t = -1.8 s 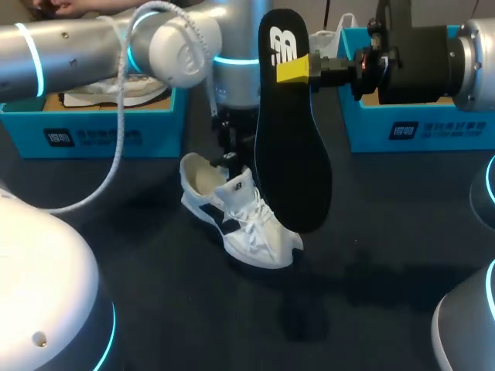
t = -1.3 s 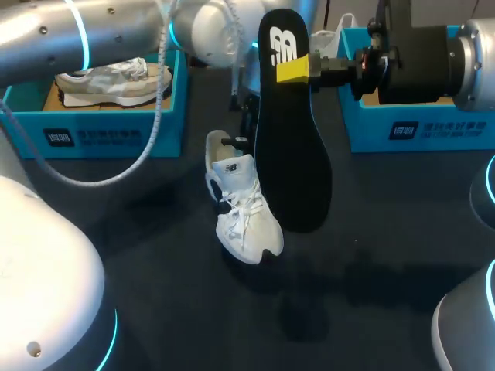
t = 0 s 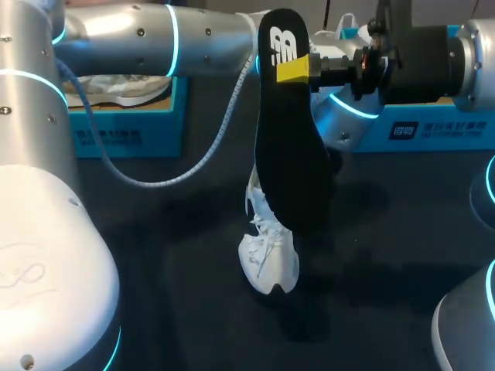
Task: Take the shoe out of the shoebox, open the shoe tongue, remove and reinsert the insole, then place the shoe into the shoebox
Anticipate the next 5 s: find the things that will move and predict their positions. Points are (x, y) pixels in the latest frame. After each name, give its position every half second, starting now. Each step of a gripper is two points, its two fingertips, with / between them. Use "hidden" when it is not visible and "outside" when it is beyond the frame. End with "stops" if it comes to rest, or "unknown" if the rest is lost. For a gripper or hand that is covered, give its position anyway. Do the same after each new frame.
white sneaker: (271, 226) (267, 230) (264, 233) stops
black and blue insole: (291, 128) (291, 128) (293, 127) (306, 119) (318, 111) (344, 113) (346, 120) (330, 121) (312, 120) (295, 122) (276, 121)
robot's left gripper: (281, 218)/(279, 217) (275, 225)/(273, 224) (296, 222)/(268, 215) (308, 197)/(268, 193) (299, 161)/(255, 162) (285, 132)/(239, 139) (255, 111)/(210, 126) (228, 96)/(193, 124) (206, 97)/(183, 130) (191, 93)/(183, 134) (189, 99)/(184, 139)
robot's right gripper: (277, 76)/(277, 77) (277, 76)/(277, 77) (277, 76)/(277, 77) (286, 59)/(286, 60) (318, 54)/(318, 55) (360, 50)/(360, 52) (355, 72)/(355, 73) (343, 71)/(343, 72) (325, 65)/(324, 66) (300, 70)/(300, 72) (282, 71)/(282, 73)

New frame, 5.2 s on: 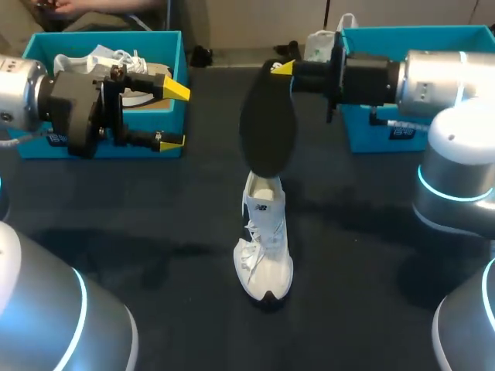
black and blue insole: (268, 121) (236, 118) (216, 123) (214, 128) (216, 128) (210, 126) (194, 125) (181, 126) (173, 125) (174, 120) (175, 115)
robot's left gripper: (188, 99)/(184, 139) (194, 96)/(195, 136) (210, 89)/(216, 125) (213, 92)/(219, 124) (220, 110)/(221, 115) (213, 113)/(214, 116) (195, 113)/(195, 116) (180, 109)/(181, 112) (177, 110)/(177, 113) (176, 109)/(176, 112) (175, 113)/(174, 116)
robot's right gripper: (272, 74)/(272, 75) (242, 70)/(242, 71) (222, 74)/(222, 76) (220, 84)/(220, 86) (219, 83)/(219, 85) (224, 72)/(226, 98) (244, 54)/(250, 96) (279, 67)/(285, 107) (304, 74)/(307, 113) stops

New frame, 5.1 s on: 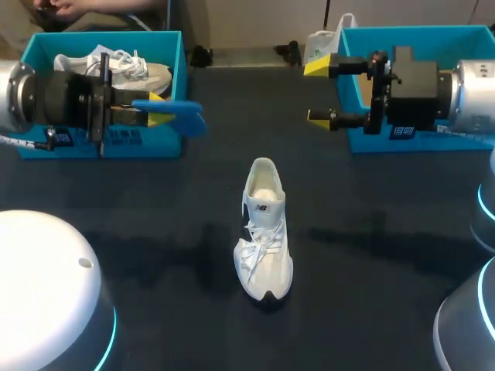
black and blue insole: (175, 114) (174, 96) (178, 91) (181, 101) (184, 113) (189, 120) (198, 123) (208, 126) (216, 130) (219, 134) (224, 134)
robot's left gripper: (175, 110)/(175, 113) (176, 101)/(176, 104) (179, 98)/(178, 100) (181, 98)/(180, 98) (184, 105)/(183, 104) (189, 107)/(188, 105) (196, 109)/(195, 107) (207, 110)/(206, 108) (217, 115)/(216, 113) (219, 117)/(218, 115) (225, 122)/(225, 120)
robot's right gripper: (305, 74)/(308, 114) (305, 74)/(308, 114) (305, 74)/(308, 114) (305, 74)/(308, 114) (305, 74)/(308, 114) (305, 74)/(308, 114) (305, 74)/(308, 114) (305, 74)/(308, 114) (305, 75)/(308, 114) (292, 75)/(307, 113) (273, 54)/(302, 90)

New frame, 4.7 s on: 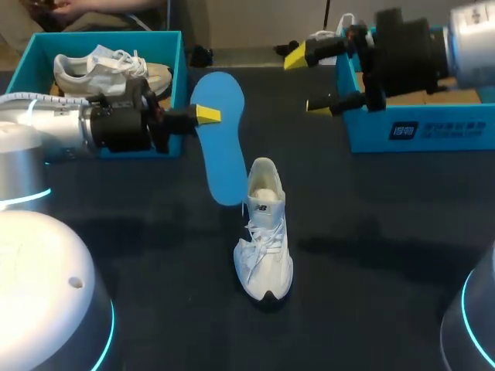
black and blue insole: (220, 135) (226, 133) (231, 131) stops
robot's left gripper: (220, 119)/(220, 118) (228, 122)/(228, 120) (231, 115)/(231, 113) stops
robot's right gripper: (284, 67)/(305, 104) (267, 54)/(301, 89) (247, 55)/(293, 84) (229, 61)/(284, 77) (224, 72)/(283, 77) (217, 83)/(274, 80) (212, 83)/(268, 76) (226, 80)/(284, 77) (237, 83)/(294, 83) (252, 86)/(307, 93) (263, 89)/(314, 102)

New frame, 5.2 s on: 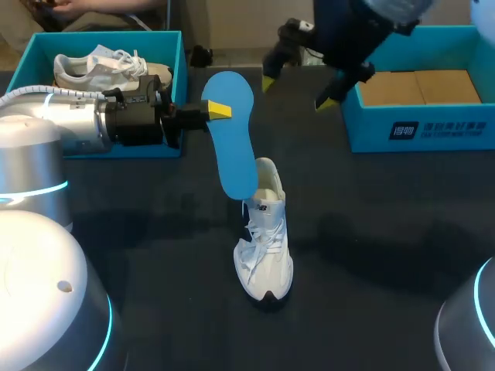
black and blue insole: (231, 131) (231, 131) (231, 131) (231, 131) (231, 125) (230, 116) (230, 103) (231, 90) (232, 89) (232, 94) (232, 98)
robot's left gripper: (231, 115)/(231, 113) (231, 115)/(231, 113) (231, 115)/(231, 113) (231, 115)/(231, 113) (231, 115)/(231, 113) (230, 106)/(230, 105) (232, 97)/(232, 97) (234, 97)/(233, 99) (234, 99)/(234, 101) (234, 100)/(234, 103) (235, 96)/(235, 99)
robot's right gripper: (266, 90)/(314, 107) (275, 94)/(313, 119) (285, 89)/(310, 119) (294, 98)/(304, 130) (297, 100)/(300, 132) stops

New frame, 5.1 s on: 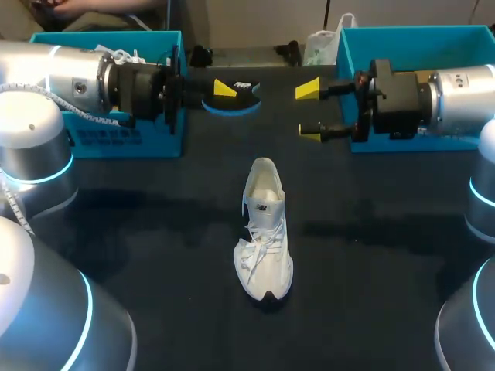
black and blue insole: (232, 98) (237, 109) (246, 106) (255, 104) (266, 104) (271, 104) (275, 97) (281, 86) (286, 74) (286, 70) (286, 70)
robot's left gripper: (235, 97)/(235, 100) (239, 102)/(238, 105) (245, 101)/(245, 103) (257, 101)/(257, 102) (271, 100)/(271, 102) (272, 99)/(272, 101) (267, 90)/(267, 104) (236, 73)/(234, 116) (218, 85)/(212, 134) (215, 104)/(210, 149) (216, 102)/(211, 148)
robot's right gripper: (296, 97)/(299, 129) (295, 98)/(298, 130) (283, 97)/(287, 130) (267, 95)/(272, 128) (263, 105)/(265, 121) (263, 113)/(263, 115) (264, 114)/(264, 115) (276, 107)/(276, 108) (279, 96)/(279, 96) (274, 91)/(274, 92) (274, 93)/(275, 93)

